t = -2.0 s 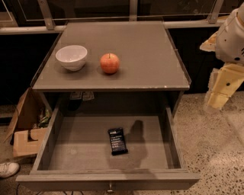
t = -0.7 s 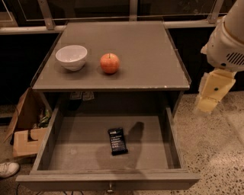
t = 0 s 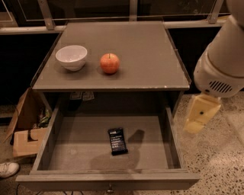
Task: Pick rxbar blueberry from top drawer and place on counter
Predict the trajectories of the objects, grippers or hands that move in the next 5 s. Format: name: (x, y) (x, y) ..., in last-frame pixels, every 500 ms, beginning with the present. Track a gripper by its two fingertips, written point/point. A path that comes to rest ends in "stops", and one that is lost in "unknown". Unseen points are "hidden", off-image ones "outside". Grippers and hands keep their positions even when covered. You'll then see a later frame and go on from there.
robot gripper: (189, 133)/(196, 74) (181, 144)/(188, 88) (171, 149)/(180, 96) (160, 151)/(170, 104) (152, 151)/(164, 107) (138, 150)/(151, 111) (127, 153)/(140, 117) (114, 157)/(134, 122) (112, 159)/(134, 123) (110, 160)/(135, 124) (110, 161)/(136, 125)

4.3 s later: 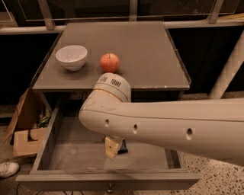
robot gripper: (111, 160)/(134, 124) (110, 160)/(136, 125) (109, 161)/(137, 126) (109, 161)/(139, 127) (109, 161)/(141, 127) (104, 161)/(140, 131) (103, 161)/(140, 132) (100, 161)/(139, 133) (97, 157)/(137, 131) (96, 153)/(135, 129) (97, 153)/(136, 129)

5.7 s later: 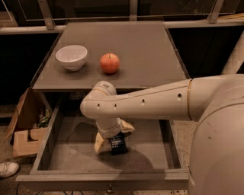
dark blue rxbar: (118, 141) (118, 141) (118, 141) (118, 141) (118, 141) (118, 141) (119, 141) (122, 138) (125, 134) (129, 134) (136, 138)
robot gripper: (97, 153)/(135, 130) (103, 151)/(141, 130) (106, 151)/(138, 134) (106, 151)/(135, 136) (108, 149)/(133, 137) (109, 149)/(132, 138) (113, 147)/(127, 141) (117, 145)/(130, 137) (120, 142)/(133, 134) (127, 136)/(138, 129) (143, 121)/(146, 120)

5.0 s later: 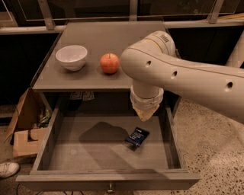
robot gripper: (143, 121)/(146, 120) (147, 118)/(149, 117) (149, 117)/(152, 116) (149, 117)/(152, 116) (149, 117)/(152, 116) (134, 122)/(170, 108) (126, 123)/(177, 102) (125, 126)/(171, 104) (124, 129)/(166, 107) (121, 134)/(162, 110) (116, 142)/(156, 117)

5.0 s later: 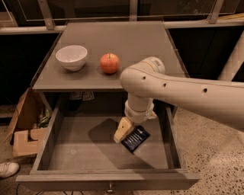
robot gripper: (116, 142)/(156, 117) (115, 143)/(155, 118) (116, 145)/(154, 120) (116, 146)/(154, 123) (115, 149)/(152, 127) (114, 151)/(151, 129) (116, 152)/(152, 130) (117, 152)/(152, 130) (119, 152)/(152, 130) (126, 149)/(152, 131) (126, 149)/(151, 131)

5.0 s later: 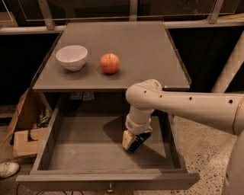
dark blue rxbar: (137, 139) (137, 138) (137, 138) (138, 136) (138, 133) (139, 129) (139, 121) (142, 114) (146, 109) (146, 109) (131, 136)
robot gripper: (126, 149)/(151, 131) (127, 148)/(150, 132) (128, 147)/(149, 132) (129, 145)/(149, 131) (130, 141)/(149, 128) (131, 138)/(150, 125) (132, 129)/(152, 117) (134, 122)/(155, 110) (138, 118)/(159, 106) (145, 105)/(162, 96) (154, 96)/(157, 95)

